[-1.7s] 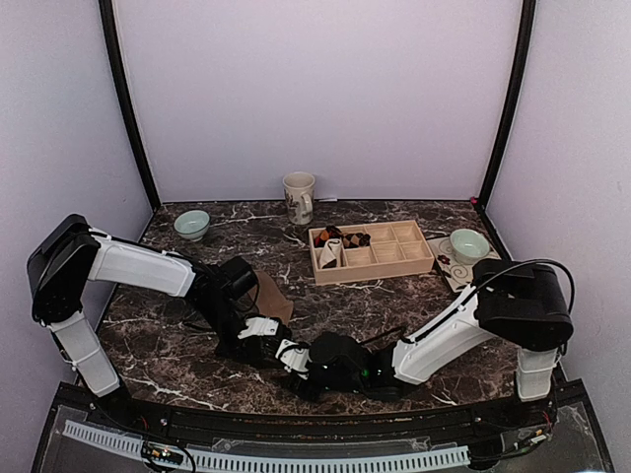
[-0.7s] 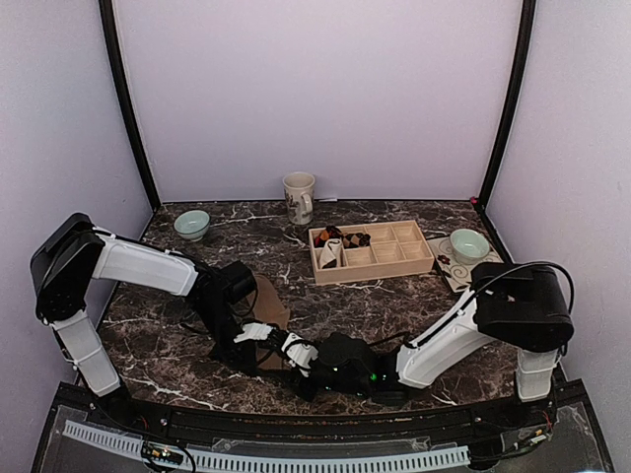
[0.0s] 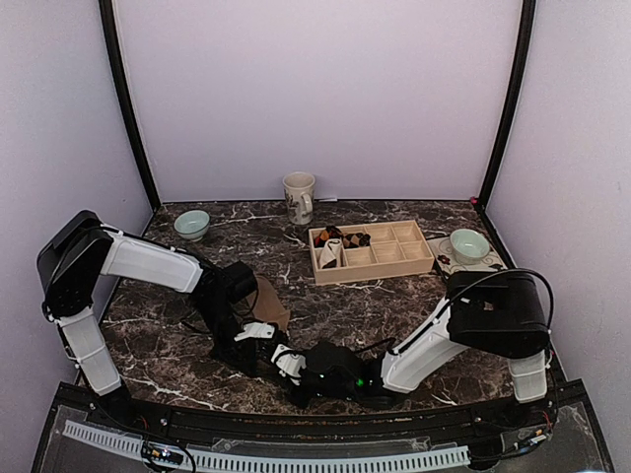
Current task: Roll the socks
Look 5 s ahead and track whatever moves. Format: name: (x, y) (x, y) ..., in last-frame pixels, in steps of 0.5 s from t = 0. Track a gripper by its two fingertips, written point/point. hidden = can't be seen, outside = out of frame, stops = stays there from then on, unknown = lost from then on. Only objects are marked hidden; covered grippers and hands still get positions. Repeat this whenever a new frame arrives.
brown sock: (267, 320) (267, 316) (266, 300) (266, 300) (266, 300) (266, 301) (266, 302) (267, 302) (268, 304) (266, 310) (263, 319)
robot's left gripper: (255, 375)/(254, 376) (238, 355)/(236, 368) (236, 343)/(233, 359) (248, 341)/(244, 356) (244, 340)/(238, 354) (248, 341)/(239, 360) (246, 344)/(238, 357) (246, 346)/(246, 348) (245, 351)/(244, 353) (251, 357)/(250, 358) (242, 375)/(241, 376)
robot's right gripper: (267, 374)/(267, 373) (260, 373)/(260, 373) (265, 351)/(265, 351) (261, 353)/(261, 353) (263, 355)/(263, 355) (264, 354)/(264, 354) (265, 354)/(265, 354) (267, 353)/(267, 353) (295, 353)/(321, 343) (276, 395)/(295, 357) (263, 391)/(269, 362)

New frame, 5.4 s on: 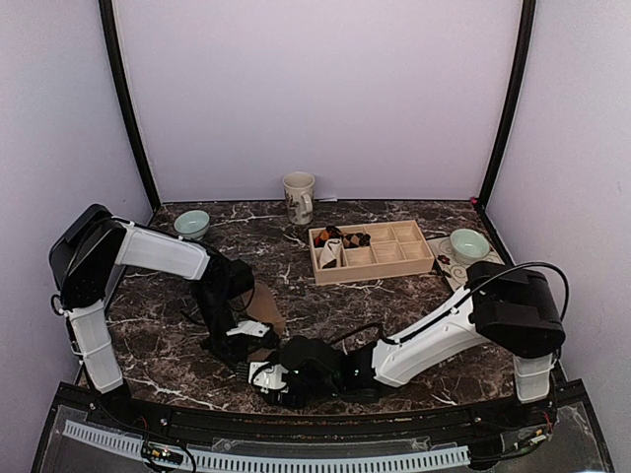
robot's left gripper: (243, 373)/(242, 374) (242, 373)/(242, 374) (245, 368)/(241, 372) (236, 342)/(232, 353) (229, 342)/(224, 356) (241, 343)/(234, 358) (247, 351)/(242, 363) (249, 362)/(249, 363) (250, 371)/(250, 372) (254, 362)/(253, 363) (252, 365)/(251, 366)
robot's right gripper: (259, 391)/(261, 366) (255, 384)/(258, 367) (258, 381)/(261, 372) (261, 371)/(261, 371) (261, 365)/(261, 365) (264, 364)/(264, 364) (265, 364)/(265, 364) (256, 363)/(275, 357) (322, 324)/(360, 316) (315, 359)/(340, 327) (264, 389)/(269, 355)

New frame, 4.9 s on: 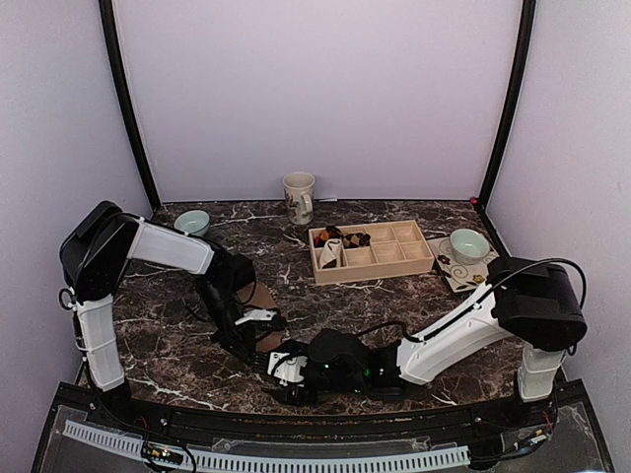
brown sock: (261, 324) (259, 325) (259, 325) (261, 327) (262, 332) (263, 333) (265, 332) (267, 331) (267, 330) (269, 333) (269, 337)
robot's left gripper: (252, 365)/(252, 366) (244, 369)/(244, 370) (243, 369)/(243, 370) (246, 363)/(243, 367) (234, 336)/(230, 348) (230, 342)/(225, 358) (254, 363)/(249, 372) (254, 364)/(248, 375) (254, 372)/(254, 374) stops
robot's right gripper: (263, 388)/(270, 353) (259, 383)/(259, 355) (260, 378)/(261, 359) (261, 371)/(261, 370) (265, 380)/(266, 380) (267, 376)/(268, 376) (269, 376)/(269, 376) (270, 375)/(270, 375) (268, 373)/(277, 365) (324, 364)/(349, 345) (327, 336)/(362, 314)

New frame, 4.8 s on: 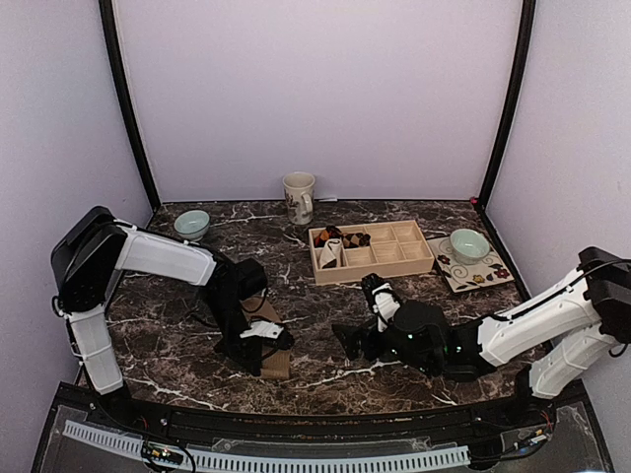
robot's left gripper: (258, 372)/(257, 373) (257, 373)/(257, 374) (257, 377)/(257, 378) (256, 377)/(255, 378) (255, 376)/(253, 378) (225, 347)/(223, 358) (245, 356)/(240, 370) (260, 366)/(255, 377) (257, 355)/(251, 371) (258, 367)/(254, 379) (261, 364)/(257, 378)
robot's right gripper: (333, 328)/(368, 308) (321, 354)/(353, 325) (275, 380)/(288, 346) (275, 399)/(278, 369) (271, 383)/(271, 380) (274, 382)/(275, 381) (276, 378)/(276, 378) stops

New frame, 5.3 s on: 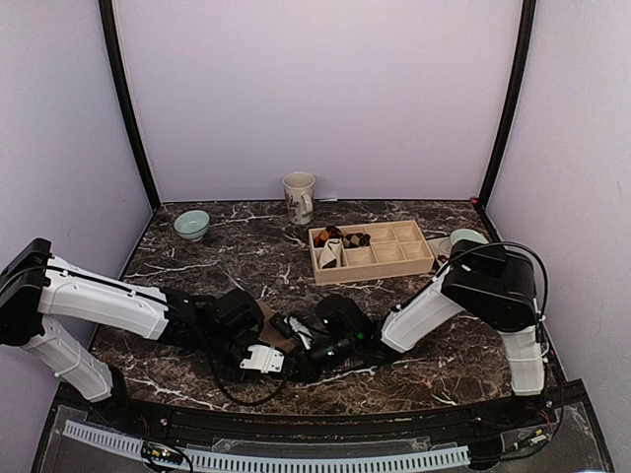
brown sock: (269, 336) (271, 337) (272, 339) (274, 344) (278, 348) (282, 353) (282, 354) (282, 355) (277, 354) (272, 350) (273, 342)
robot's left gripper: (264, 362)/(260, 377) (265, 368)/(264, 370) (266, 370)/(265, 372) (271, 372)/(271, 374) (272, 380)/(272, 381) (269, 383)/(268, 384) (268, 383)/(268, 384) (267, 382)/(266, 383) (263, 374)/(259, 382) (233, 351)/(230, 367) (255, 361)/(249, 376)
robot's right gripper: (276, 376)/(276, 376) (277, 375)/(277, 374) (309, 345)/(340, 329) (331, 356)/(361, 324) (290, 398)/(301, 349) (285, 405)/(287, 371) (276, 391)/(279, 368) (278, 395)/(280, 381) (279, 386)/(280, 385) (280, 384)/(281, 383) (279, 379)/(279, 379)

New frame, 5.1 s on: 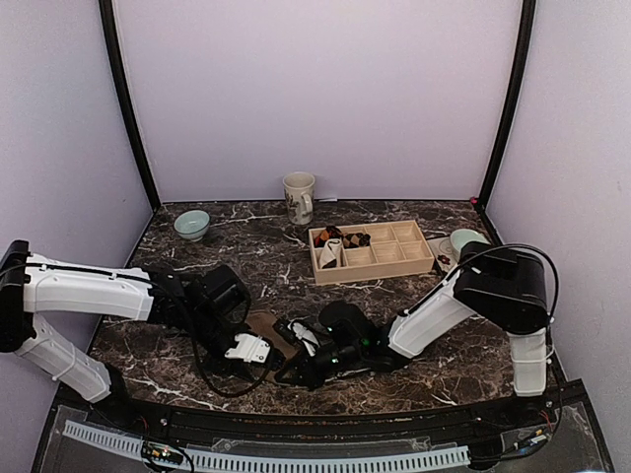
brown sock: (273, 341) (275, 342) (276, 343) (278, 348) (280, 351) (280, 352) (279, 352) (279, 352) (276, 352) (267, 351) (258, 350)
robot's left gripper: (258, 365)/(252, 379) (268, 366)/(263, 380) (272, 370)/(270, 376) (280, 374)/(278, 378) (278, 370)/(277, 373) (271, 371)/(269, 374) (270, 374)/(268, 376) (267, 376)/(265, 378) (266, 376)/(263, 379) (245, 352)/(244, 362) (227, 338)/(225, 352)
robot's right gripper: (280, 379)/(280, 379) (282, 380)/(282, 380) (281, 380)/(284, 378) (312, 361)/(339, 346) (365, 306)/(404, 294) (309, 371)/(326, 330) (281, 395)/(281, 364) (278, 390)/(276, 370) (276, 384)/(275, 371) (274, 383)/(274, 379) (269, 386)/(269, 383)

